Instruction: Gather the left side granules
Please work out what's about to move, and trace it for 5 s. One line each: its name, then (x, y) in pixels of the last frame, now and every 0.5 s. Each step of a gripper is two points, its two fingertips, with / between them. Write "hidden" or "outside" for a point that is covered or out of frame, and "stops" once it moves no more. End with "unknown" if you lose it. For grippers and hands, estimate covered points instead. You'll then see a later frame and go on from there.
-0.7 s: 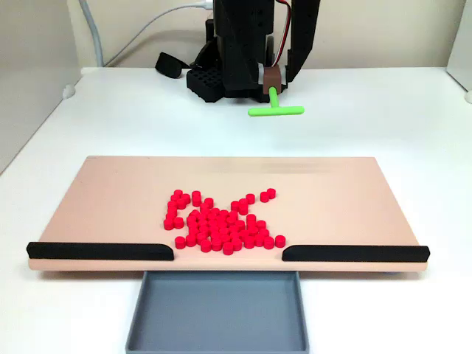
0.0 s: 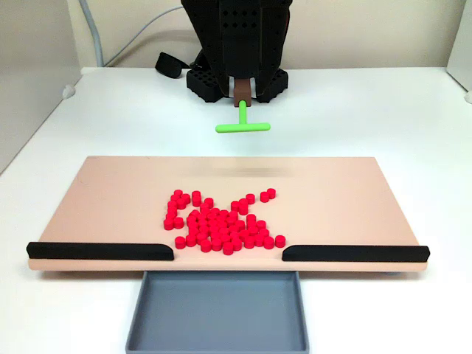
green T-shaped pusher with brown handle block: (243, 108) (243, 107) (243, 107) (242, 107) (238, 105) (230, 100) (243, 91) (287, 99) (317, 123) (340, 147) (341, 165)
gripper: (231, 93)/(241, 93) (231, 92)/(243, 93) (231, 92)/(243, 93) (229, 92)/(241, 93) (226, 89)/(237, 90) (226, 90)/(237, 90) (254, 77)/(264, 78) (299, 90)/(305, 93) (338, 104)/(343, 107) (362, 136)/(367, 141) (359, 153)/(363, 159)

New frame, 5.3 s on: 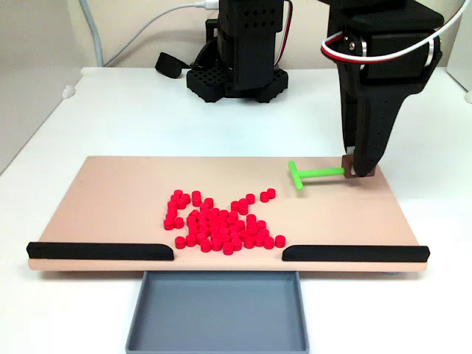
green T-shaped pusher with brown handle block: (333, 172) (333, 186) (322, 196) (315, 198) (294, 198) (274, 195) (288, 190) (319, 146) (270, 95) (240, 104) (228, 110)
red cylindrical granule: (271, 193) (271, 193) (271, 193) (267, 192) (246, 191) (227, 189) stops
red cylindrical granule: (264, 197) (264, 197) (264, 197) (263, 198) (245, 197) (227, 195) stops
red cylindrical granule: (250, 198) (250, 198) (250, 198) (250, 198) (238, 199) (223, 198) stops
red cylindrical granule: (243, 204) (243, 204) (243, 204) (243, 204) (242, 204) (227, 204) stops
red cylindrical granule: (235, 206) (235, 206) (235, 206) (235, 206) (234, 206) (219, 206) stops
red cylindrical granule: (243, 209) (243, 209) (243, 209) (243, 209) (241, 209) (227, 209) stops
gripper: (353, 161)/(355, 166) (354, 175)/(356, 181) (344, 187)/(347, 194) (329, 194)/(330, 201) (308, 197)/(309, 204) (289, 191)/(289, 198) (308, 181)/(310, 188) (341, 137)/(346, 141) (272, 83)/(283, 84) (221, 98)/(233, 98) (212, 101)/(223, 101)

